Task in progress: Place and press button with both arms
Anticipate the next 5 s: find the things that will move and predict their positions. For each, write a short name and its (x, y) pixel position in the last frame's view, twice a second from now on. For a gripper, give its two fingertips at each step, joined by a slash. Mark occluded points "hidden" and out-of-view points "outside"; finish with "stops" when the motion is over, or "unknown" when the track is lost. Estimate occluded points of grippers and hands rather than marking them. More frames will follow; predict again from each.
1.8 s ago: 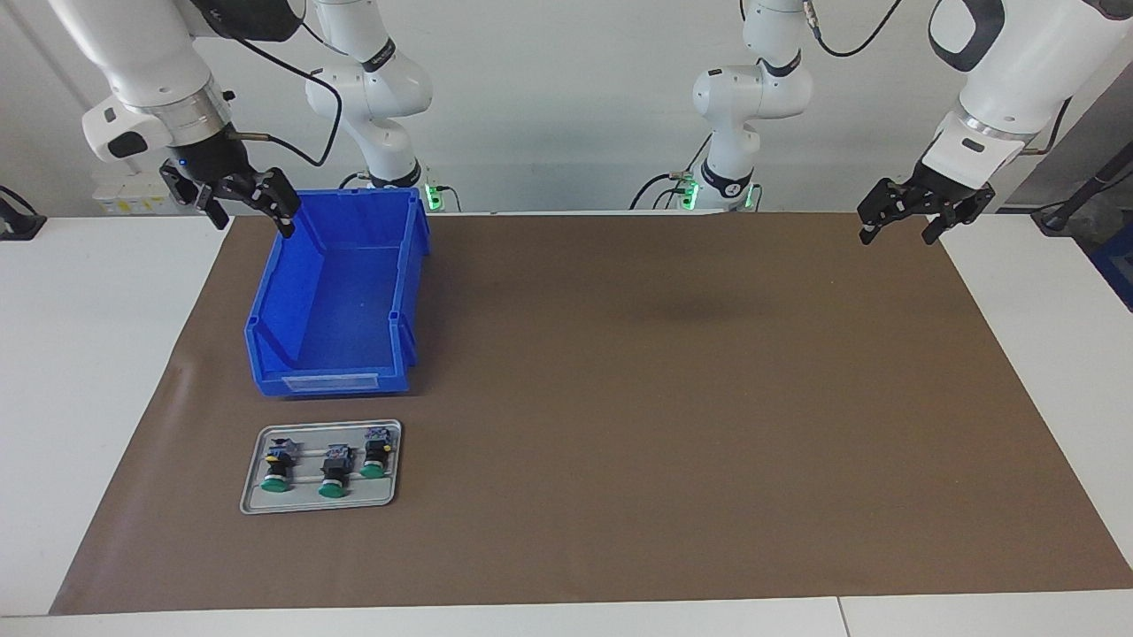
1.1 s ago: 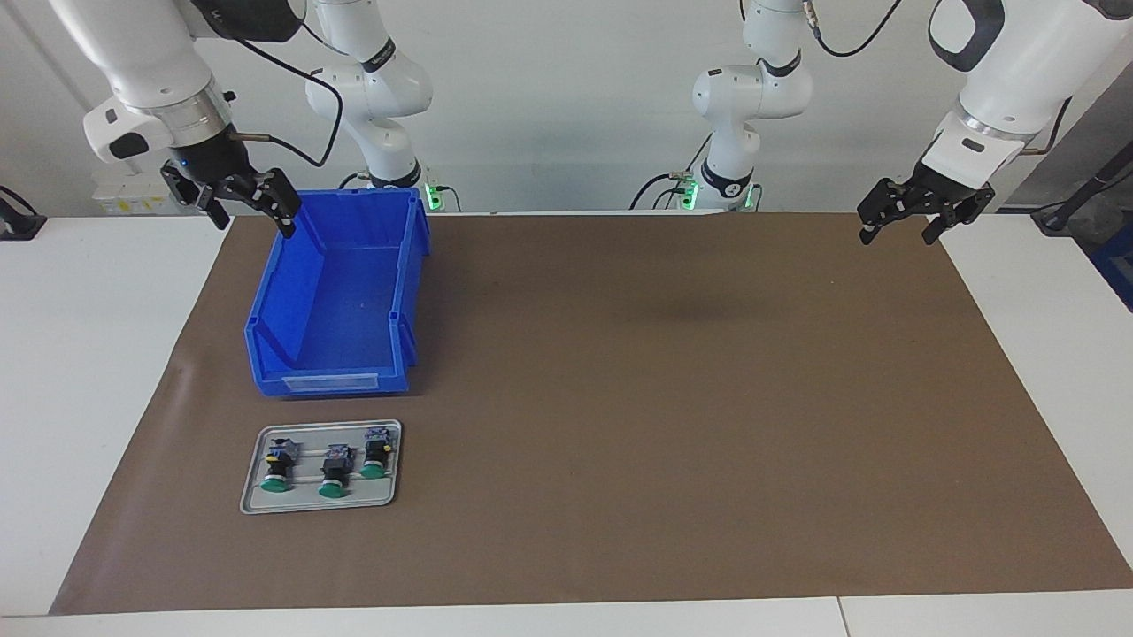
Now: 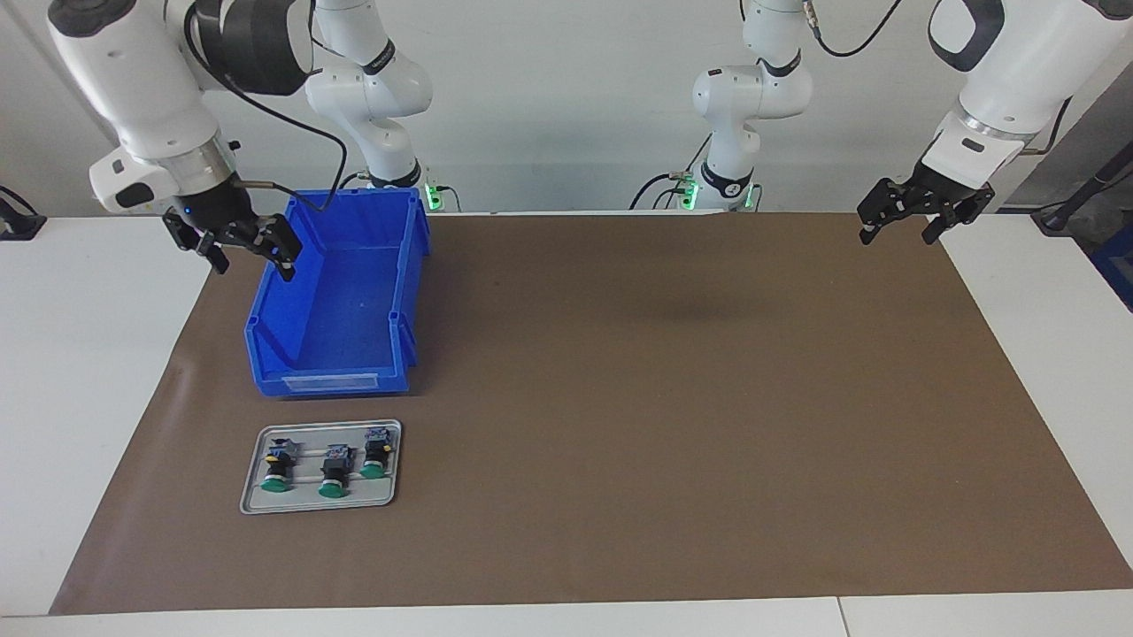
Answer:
green push button: (335, 471) (335, 471) (335, 471) (335, 471) (334, 471) (325, 472) (316, 472) (389, 445) (470, 415) (539, 384) (582, 369)
robot's right gripper: (226, 272)/(288, 279) (248, 386)/(308, 392) (289, 455)/(345, 454) (301, 463)/(355, 461) (304, 465)/(357, 461) (319, 468)/(346, 466) (311, 466)/(336, 465) (349, 436)/(375, 441) (473, 399)/(490, 414) (557, 364)/(562, 382) (593, 363)/(592, 380)

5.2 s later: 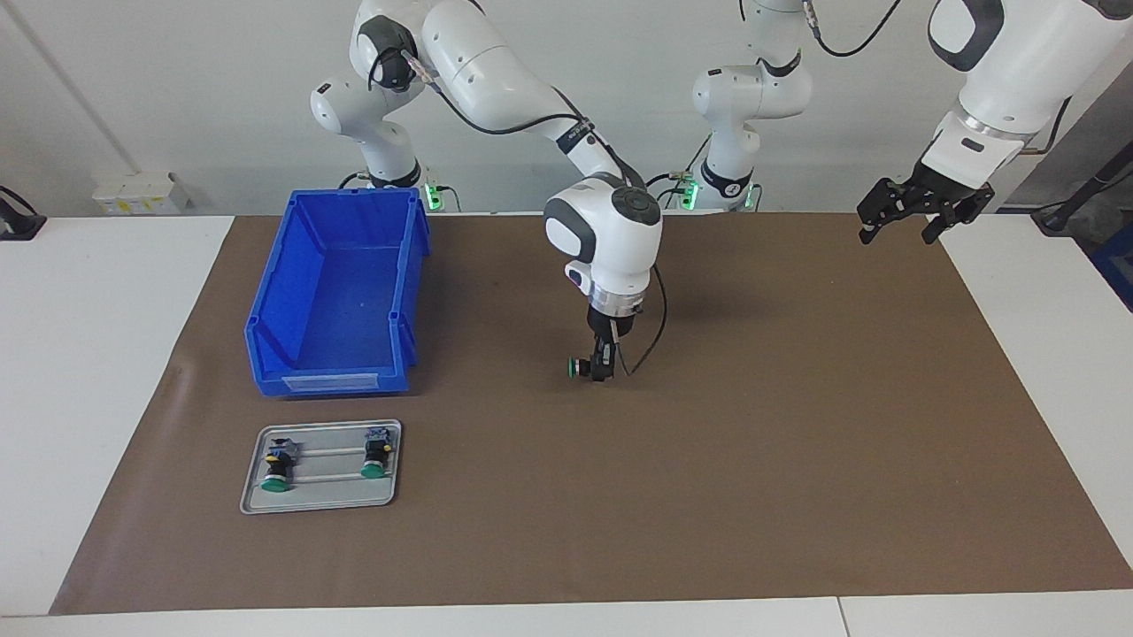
robot's left gripper: (869, 238)/(928, 237) (869, 238)/(928, 237) (869, 238)/(928, 237) (869, 238)/(927, 237) (858, 236)/(917, 237) (784, 238)/(845, 254) (697, 249)/(741, 279) (640, 288)/(668, 325) (590, 311)/(613, 350) (571, 331)/(588, 371) (571, 342)/(587, 382)
robot's right gripper: (598, 364)/(598, 380) (600, 361)/(599, 376) (608, 351)/(608, 379) (569, 323)/(577, 359) (468, 310)/(489, 348) (341, 297)/(377, 330) (260, 255)/(314, 277) (233, 225)/(295, 238) (240, 215)/(301, 227) stops

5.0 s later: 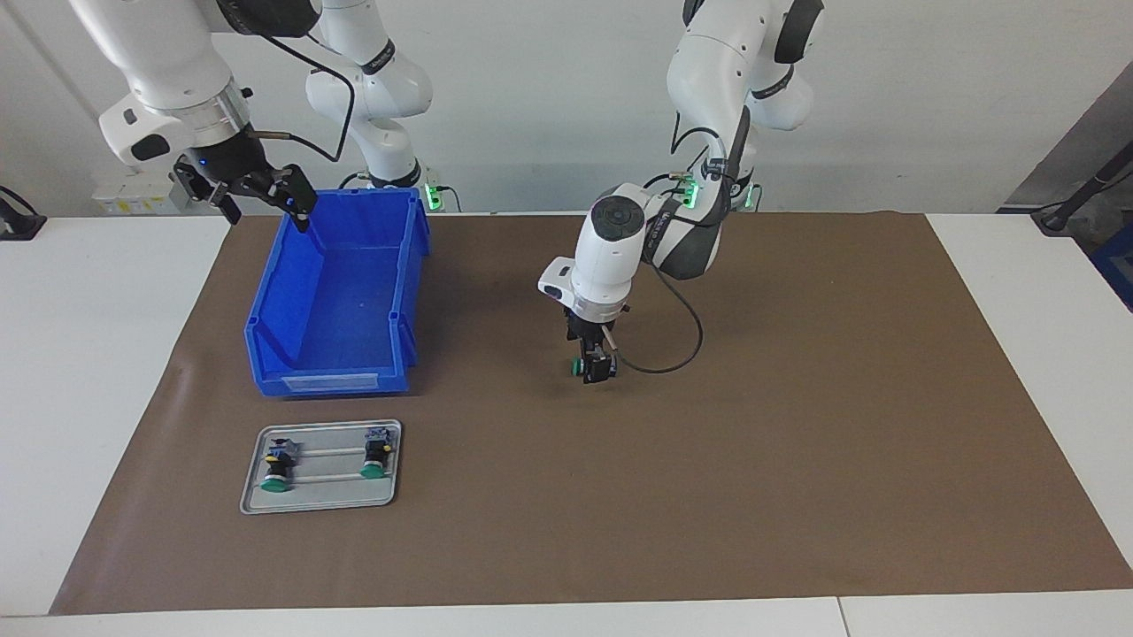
green push button: (595, 366) (595, 366) (593, 368) (594, 373) (619, 376) (659, 377) (692, 376) (696, 365) (689, 355) stops
robot's left gripper: (571, 342)/(588, 381) (569, 351)/(585, 390) (569, 355)/(583, 391) (578, 374)/(583, 391) (597, 375)/(607, 391) (652, 371)/(665, 389) (688, 372)/(702, 391) (690, 362)/(705, 378) (684, 347)/(699, 362) (686, 341)/(701, 355) (692, 336)/(718, 359)

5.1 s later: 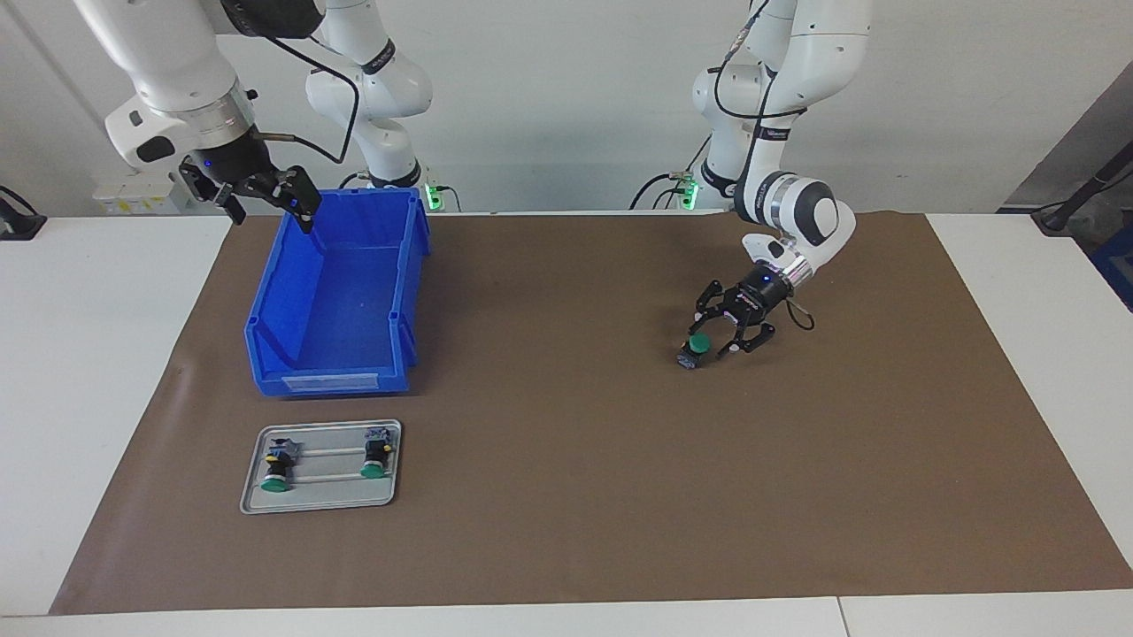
robot's left gripper: (694, 336)/(720, 358) (692, 330)/(719, 353) (696, 328)/(722, 352) (721, 330)/(747, 354) (750, 322)/(777, 348) (767, 303)/(812, 334) (763, 305)/(811, 319) (748, 311)/(773, 317) (709, 328)/(710, 328) (694, 342)/(694, 342) (694, 345)/(695, 345)

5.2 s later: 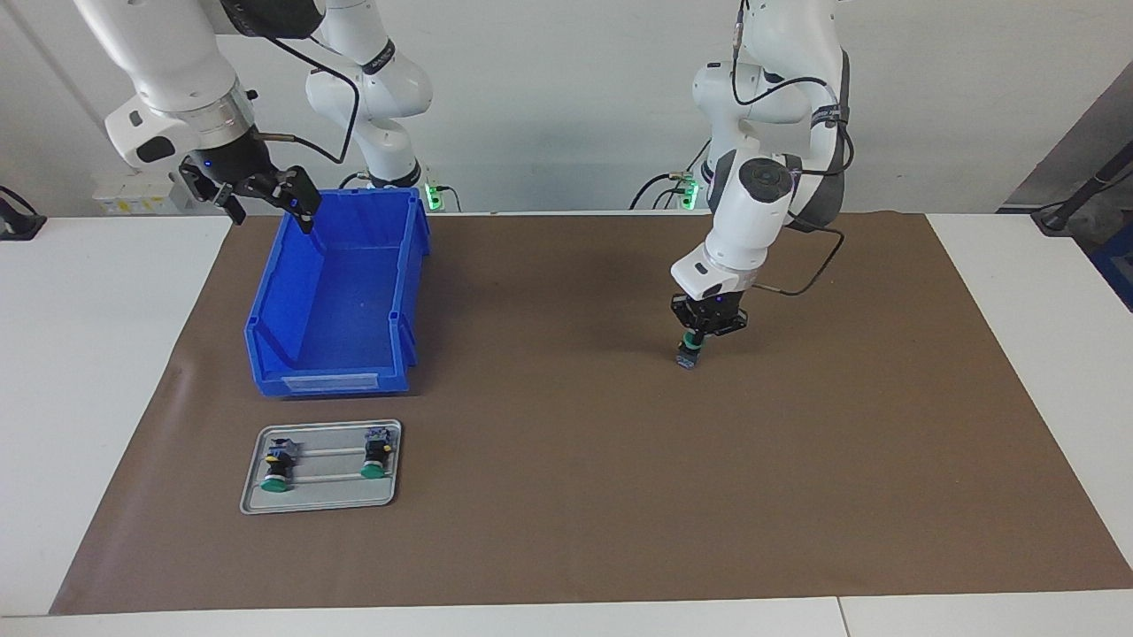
green push button: (690, 349) (690, 349) (690, 349) (690, 349) (690, 349) (690, 349) (690, 349) (690, 349) (690, 348) (685, 346) (652, 342)
robot's left gripper: (696, 342)/(697, 342) (730, 321)/(735, 323) (805, 291)/(855, 295) (859, 246)/(921, 249) (856, 240)/(918, 244) (866, 233)/(929, 237) stops
robot's right gripper: (243, 219)/(306, 228) (245, 219)/(308, 227) (257, 228)/(321, 233) (404, 272)/(465, 277) (579, 298)/(633, 305) (636, 314)/(688, 316) (663, 347)/(714, 346) (662, 350)/(711, 347) (671, 353)/(706, 350) (681, 352)/(700, 350) (663, 349)/(683, 349)

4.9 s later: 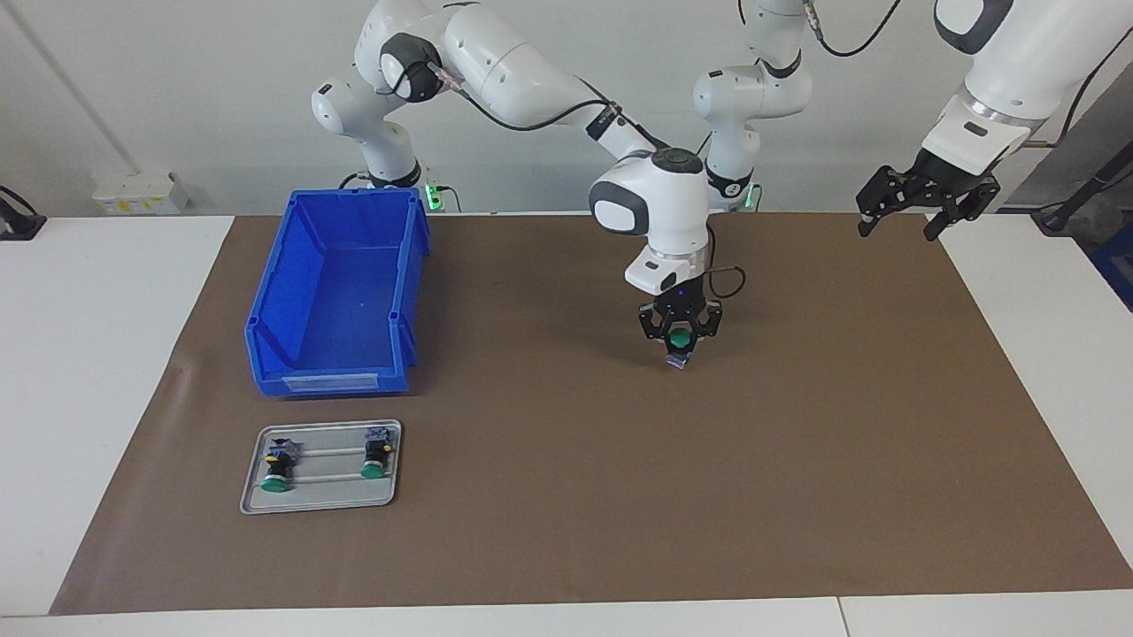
green push button: (678, 347) (575, 329) (410, 314) (340, 314) (345, 324) stops
robot's right gripper: (672, 353)/(691, 352) (569, 331)/(591, 332) (368, 311)/(391, 311) (323, 311)/(343, 309) (337, 327)/(355, 326) (330, 332)/(365, 329) (305, 320)/(356, 319) (258, 274)/(317, 278) (224, 217)/(286, 224) (221, 231)/(283, 238) (220, 236)/(281, 244)

